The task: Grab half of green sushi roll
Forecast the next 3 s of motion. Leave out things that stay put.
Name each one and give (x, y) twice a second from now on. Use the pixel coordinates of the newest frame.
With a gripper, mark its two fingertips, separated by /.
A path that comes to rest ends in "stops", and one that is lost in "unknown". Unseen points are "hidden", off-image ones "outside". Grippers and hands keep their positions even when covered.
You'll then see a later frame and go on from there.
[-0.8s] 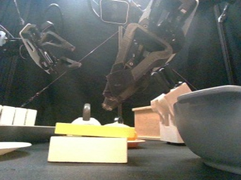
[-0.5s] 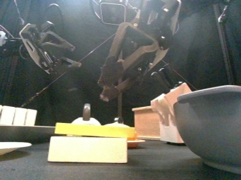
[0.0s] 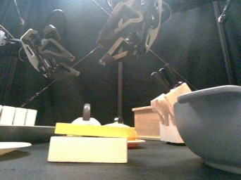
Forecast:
left gripper: (73, 59)/(79, 74) (75, 62)/(80, 76) (80, 77)/(81, 78) (85, 97)/(85, 93) (84, 118)/(87, 117) (84, 130)/(88, 127) (86, 132)/(90, 129)
right gripper: (98, 44)/(101, 63) (108, 33)/(110, 50) (129, 38)/(128, 52) (153, 36)/(149, 50) (167, 31)/(161, 46) (168, 32)/(162, 47) (169, 33)/(163, 47)

